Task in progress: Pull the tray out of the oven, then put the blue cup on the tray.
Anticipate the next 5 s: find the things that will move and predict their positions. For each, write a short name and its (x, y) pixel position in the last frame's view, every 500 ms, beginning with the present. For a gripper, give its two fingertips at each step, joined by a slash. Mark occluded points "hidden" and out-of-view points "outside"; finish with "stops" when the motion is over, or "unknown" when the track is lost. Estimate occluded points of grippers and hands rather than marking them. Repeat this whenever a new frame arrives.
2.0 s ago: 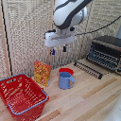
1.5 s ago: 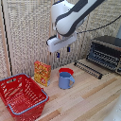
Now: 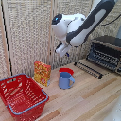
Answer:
gripper: (77, 47)/(70, 55) (85, 47)/(78, 54) (93, 48)/(86, 55) (98, 49)/(91, 55) (104, 50)/(97, 57) (106, 54)/(99, 60) (109, 55)/(101, 61) (109, 56)/(102, 61) (108, 56)/(106, 58) (106, 56)/(105, 57) (102, 58)/(101, 58)

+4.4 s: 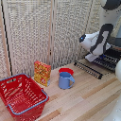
dark metal oven tray: (109, 54) (108, 54) (107, 55) (107, 55) (107, 55) (105, 55) (103, 56) stops
gripper: (107, 56)/(106, 57) (103, 58)/(102, 58) (102, 58)/(101, 58) (101, 58)/(101, 59) (102, 58)/(101, 58) (97, 59)/(95, 60) (98, 59)/(90, 63) (100, 52)/(90, 58) (100, 47)/(90, 52) (96, 49)/(86, 52) (89, 50)/(79, 53)

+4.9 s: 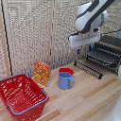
blue cup: (66, 80) (66, 80) (66, 80) (66, 80) (66, 80) (66, 81) (67, 81) (68, 82) (69, 81) (66, 73) (64, 59)
gripper: (91, 50)/(80, 53) (84, 53)/(74, 55) (81, 58)/(70, 60) (78, 63)/(69, 66) (79, 72)/(69, 75) (79, 78)/(70, 81) (76, 79)/(72, 81) (75, 81)/(74, 81) (75, 77)/(75, 77) (72, 70)/(71, 71) (70, 57)/(69, 57)

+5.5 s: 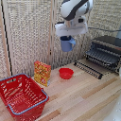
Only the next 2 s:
blue cup: (67, 43) (77, 40) (87, 37) (96, 40) (101, 48)
gripper: (73, 43)/(73, 43) (83, 37)/(82, 37) (94, 36)/(93, 36) (103, 39)/(103, 39) (110, 48)/(109, 48)

